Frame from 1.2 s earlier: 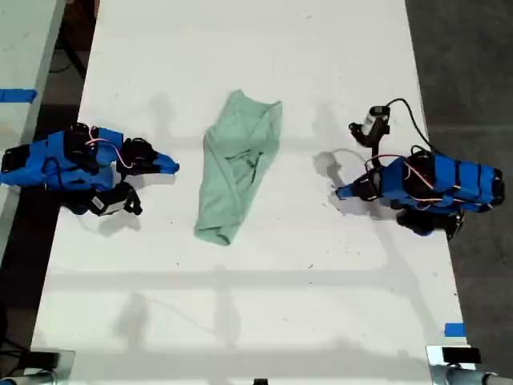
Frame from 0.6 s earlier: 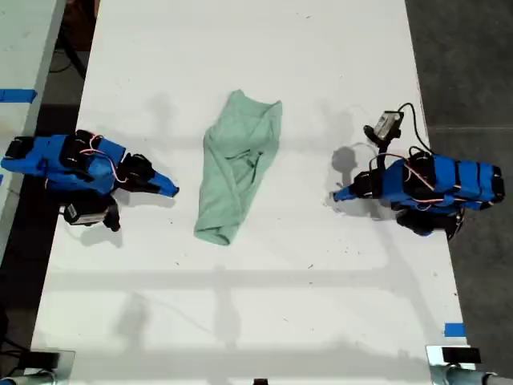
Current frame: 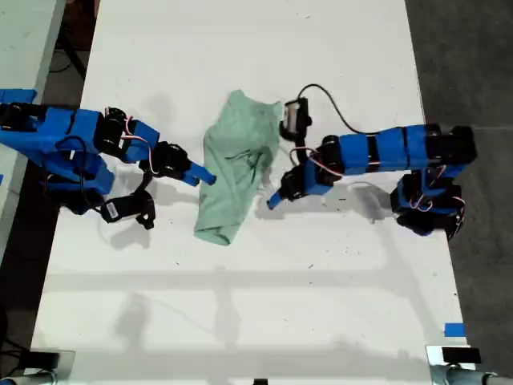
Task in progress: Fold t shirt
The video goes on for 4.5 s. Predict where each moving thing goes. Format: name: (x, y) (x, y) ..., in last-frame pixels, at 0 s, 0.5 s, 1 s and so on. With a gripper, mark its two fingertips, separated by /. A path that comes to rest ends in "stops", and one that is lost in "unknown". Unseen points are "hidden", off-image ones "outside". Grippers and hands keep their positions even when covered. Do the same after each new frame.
green t-shirt: (237, 164) (237, 164) (239, 165) (241, 167) (243, 194) (245, 197) (248, 194) (250, 191) stops
robot's left gripper: (209, 181)/(216, 180) (194, 208)/(199, 205) (212, 217)/(222, 217) (236, 230)/(248, 231) (233, 247)/(234, 247) (221, 220)/(221, 220) (234, 178)/(244, 179) (218, 154)/(230, 155) (172, 185)/(174, 185) (163, 204)/(163, 204)
robot's right gripper: (287, 197)/(272, 200) (254, 210)/(235, 215) (244, 215)/(238, 217) (251, 223)/(249, 224) (255, 241)/(254, 242) (250, 213)/(249, 214) (264, 173)/(261, 174) (303, 162)/(271, 172) (338, 190)/(321, 194) (354, 230)/(352, 231)

